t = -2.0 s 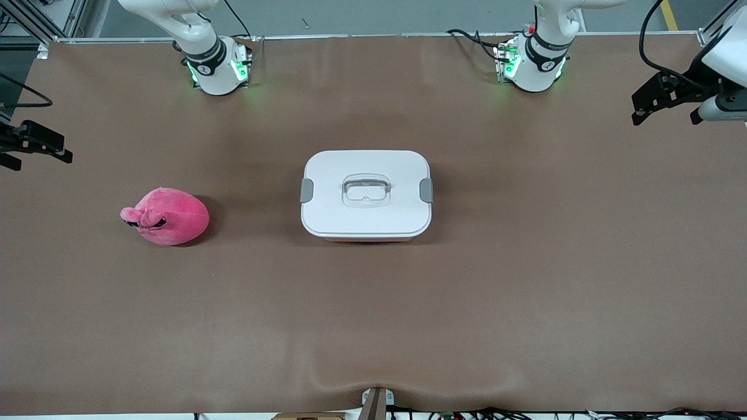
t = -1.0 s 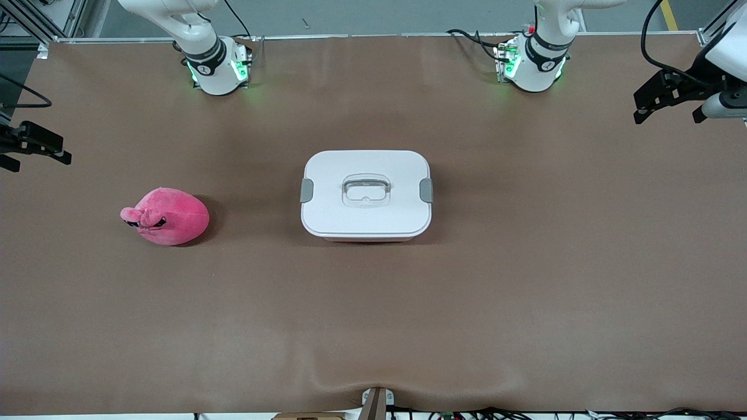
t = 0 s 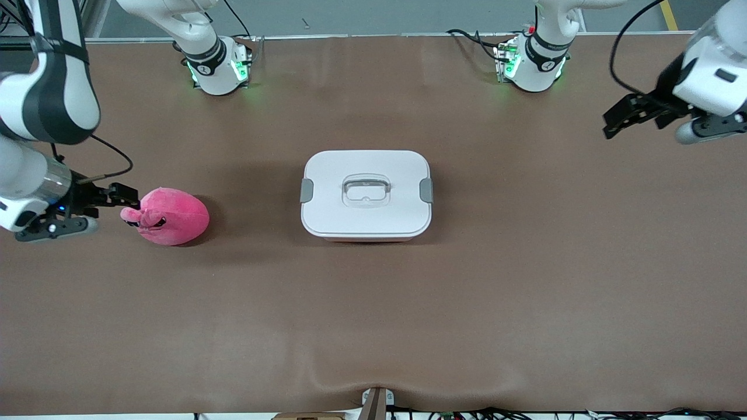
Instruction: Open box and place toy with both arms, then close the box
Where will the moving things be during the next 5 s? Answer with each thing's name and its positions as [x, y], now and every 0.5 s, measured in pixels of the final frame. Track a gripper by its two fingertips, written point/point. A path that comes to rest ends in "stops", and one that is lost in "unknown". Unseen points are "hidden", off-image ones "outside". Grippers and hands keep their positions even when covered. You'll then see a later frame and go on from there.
robot's left gripper: [609, 135]/[657, 126] [520, 155]/[558, 136] [444, 157]/[473, 130] [409, 174]/[433, 146] [380, 171]/[396, 141] [375, 176]/[381, 158] [368, 183]/[369, 167] [367, 189]/[366, 167] [367, 193]/[365, 172] [367, 188]/[367, 184] [367, 188]/[367, 186]
robot's right gripper: [96, 213]/[136, 205] [118, 218]/[154, 210] [131, 218]/[165, 211] [135, 218]/[164, 212] [147, 217]/[157, 214] [149, 218]/[150, 218] [137, 208]/[138, 208] [118, 199]/[120, 199] [125, 201]/[126, 200] [119, 200]/[121, 199] [149, 199]/[151, 198]

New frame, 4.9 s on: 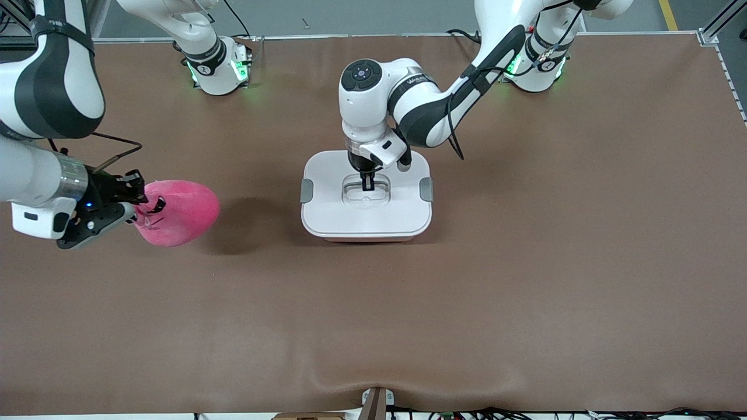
pink plush toy: [175, 212] [190, 211] [215, 207] [254, 194] [293, 182] [309, 188] [324, 194] [340, 196] [355, 198] [369, 200] [376, 201]
white box lid with handle: [366, 194] [366, 195] [395, 197] [435, 210] [472, 222] [495, 218] [517, 214] [520, 212] [505, 209] [485, 206] [457, 203]
robot's left gripper: [367, 188]/[367, 186] [367, 187]/[366, 185] [389, 176]/[388, 174] [441, 197]/[440, 194] [494, 223]/[492, 220] [524, 226]/[524, 223] [528, 216]/[529, 213] [531, 212]/[531, 209] [531, 212]/[531, 209] [513, 206]/[513, 203] [453, 202]/[453, 199]
robot's right gripper: [143, 200]/[144, 199] [163, 195]/[165, 194] [182, 186]/[183, 184] [242, 172]/[243, 170] [292, 156]/[293, 154] [319, 157]/[318, 156] [321, 168]/[321, 166] [321, 174]/[319, 168] [307, 196]/[300, 165] [255, 201]/[265, 163] [171, 213]/[201, 181]

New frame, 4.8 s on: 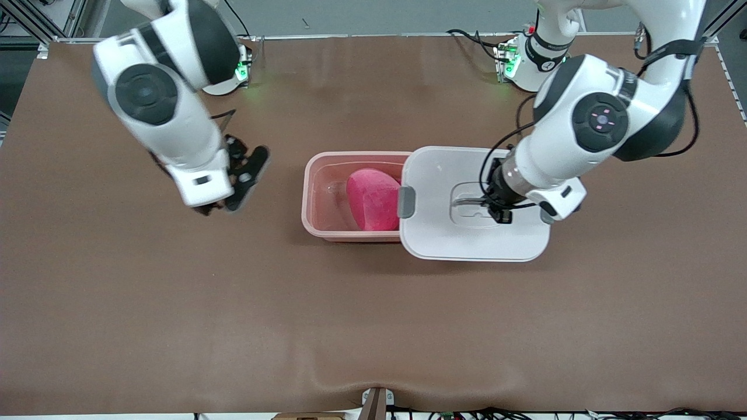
white box lid with handle: [475, 204] [437, 202] [400, 201] [372, 199] [368, 197] stops
robot's left gripper: [483, 205]/[483, 202] [428, 199]/[428, 196] [389, 194]/[389, 191] [377, 197]/[376, 195] [366, 188]/[366, 186] stops
robot's right gripper: [217, 205]/[239, 169] [133, 220]/[168, 192] [44, 227]/[90, 206] [10, 208]/[58, 198] [1, 184]/[51, 179] [12, 183]/[62, 176] [11, 182]/[61, 175] [9, 183]/[59, 177] [8, 182]/[58, 177] [8, 183]/[58, 177] [15, 184]/[65, 178]

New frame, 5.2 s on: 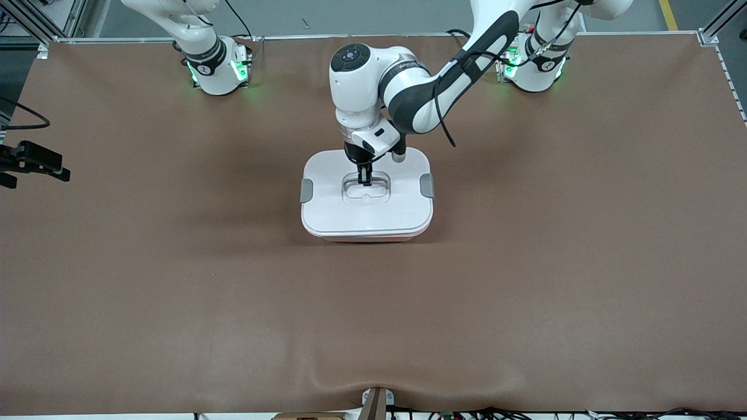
robot's left gripper: [366, 184]/[366, 182] [366, 185]/[366, 183] [365, 186]/[365, 184] [366, 186]/[366, 184] [370, 192]/[370, 182] [379, 197]/[380, 168] [435, 210]/[442, 175] [503, 210]/[533, 180] [580, 197]/[627, 181] [629, 181]/[681, 173] [622, 142]/[673, 139]

